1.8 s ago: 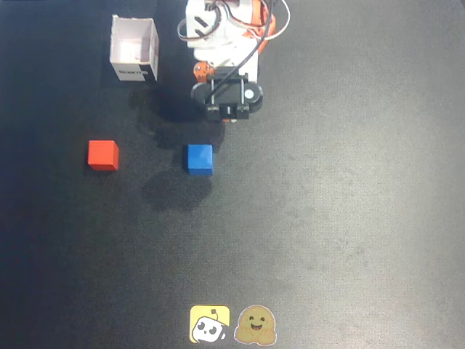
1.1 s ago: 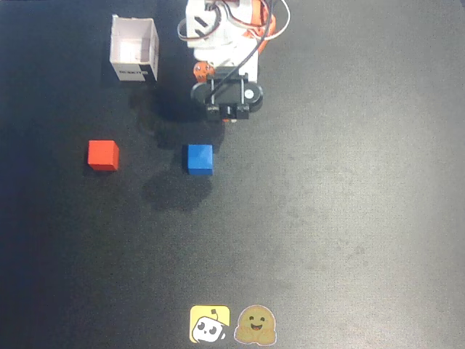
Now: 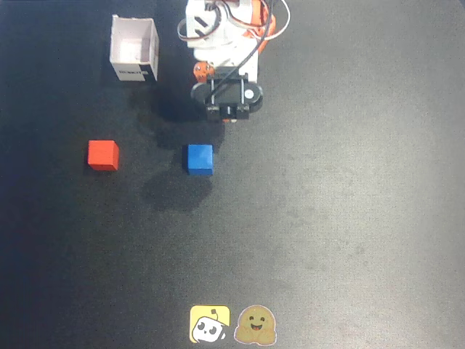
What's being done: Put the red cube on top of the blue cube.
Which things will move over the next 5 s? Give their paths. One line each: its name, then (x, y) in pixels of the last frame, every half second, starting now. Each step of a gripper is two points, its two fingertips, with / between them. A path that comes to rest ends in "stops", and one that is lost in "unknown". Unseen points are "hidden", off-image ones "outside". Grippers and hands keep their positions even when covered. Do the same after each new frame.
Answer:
gripper: (223, 127)/(223, 127) (223, 127)/(223, 127) (223, 127)/(223, 127) (223, 127)/(223, 127) (222, 129)/(223, 125) (210, 137)/(215, 120) (169, 155)/(175, 137) (128, 165)/(135, 146) (111, 163)/(123, 131) (110, 169)/(119, 134) (115, 170)/(122, 138)

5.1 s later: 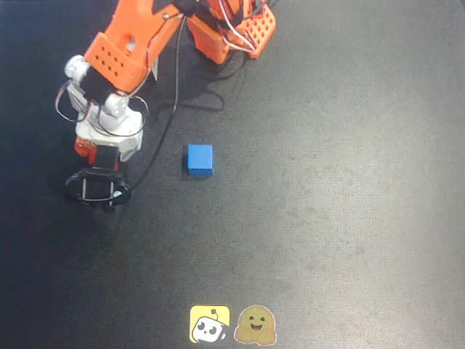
red cube: (103, 155) (104, 153) (107, 148) (114, 151) hidden hidden hidden hidden hidden hidden hidden
gripper: (114, 169)/(120, 141) (110, 164)/(115, 147) (112, 158)/(119, 141) (118, 169)/(126, 152) (134, 177)/(141, 161) (169, 175)/(175, 160) (186, 164)/(191, 148) (200, 155)/(204, 140) (202, 155)/(206, 139) (201, 162)/(206, 147) (203, 159)/(207, 144)

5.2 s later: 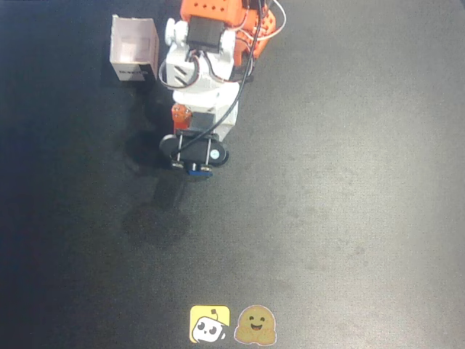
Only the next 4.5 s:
gripper: (203, 156)/(208, 141) (204, 155)/(209, 138) (203, 159)/(208, 141) (201, 163)/(207, 145) (202, 166)/(208, 145) (197, 164)/(206, 140) (203, 137)/(206, 126) (211, 116)/(211, 116) (212, 135)/(212, 135) (214, 137)/(214, 137)

